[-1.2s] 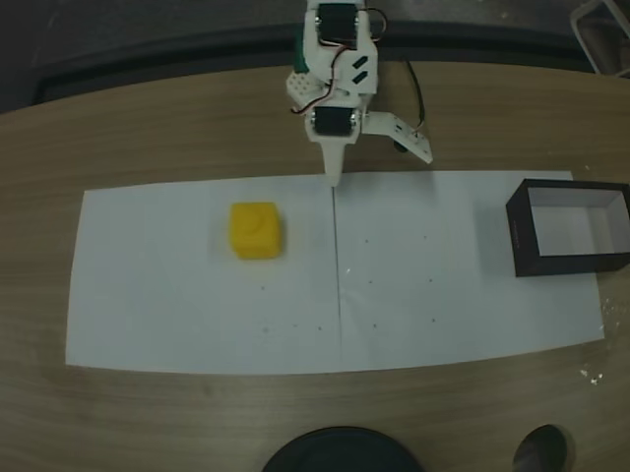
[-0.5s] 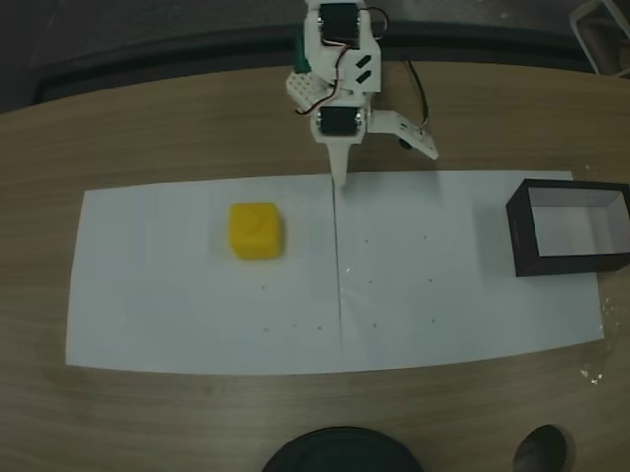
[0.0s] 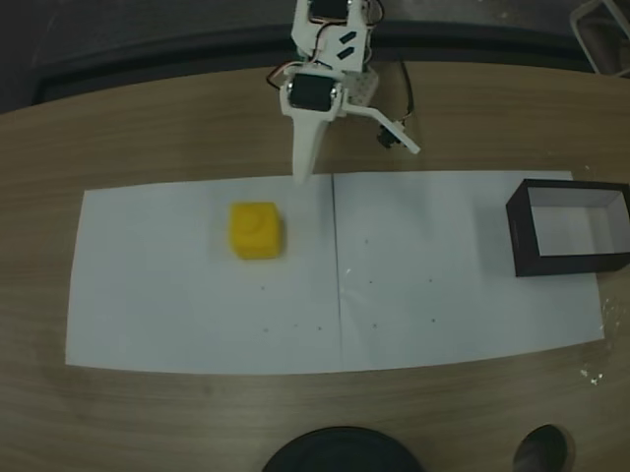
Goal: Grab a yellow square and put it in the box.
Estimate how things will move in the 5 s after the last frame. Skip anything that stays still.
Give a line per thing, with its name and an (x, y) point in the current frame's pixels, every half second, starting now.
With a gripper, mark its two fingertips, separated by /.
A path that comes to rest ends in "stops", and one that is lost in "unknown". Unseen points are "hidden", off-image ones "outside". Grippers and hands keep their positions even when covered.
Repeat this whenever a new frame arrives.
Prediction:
yellow cube: (256, 230) (256, 230) (256, 230) (256, 230) (323, 241) (528, 197) (601, 169) (601, 171) (601, 189) (601, 216) (601, 223)
white robot gripper: (300, 183)/(303, 178) (256, 181)/(278, 171) (239, 237)/(260, 202) (241, 257)/(262, 209) (320, 255)/(322, 216) (554, 208)/(509, 179) (626, 178)/(582, 166) (623, 180)/(585, 168) (602, 175)/(573, 165) (568, 164)/(553, 158) (436, 128)/(430, 124)

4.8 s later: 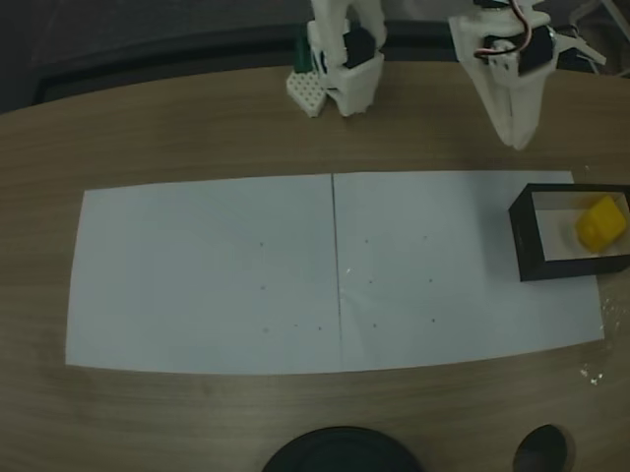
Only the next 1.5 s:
white robot gripper: (520, 149)/(510, 145) (346, 118)/(346, 113) (328, 166)/(329, 161) (337, 202)/(337, 197)

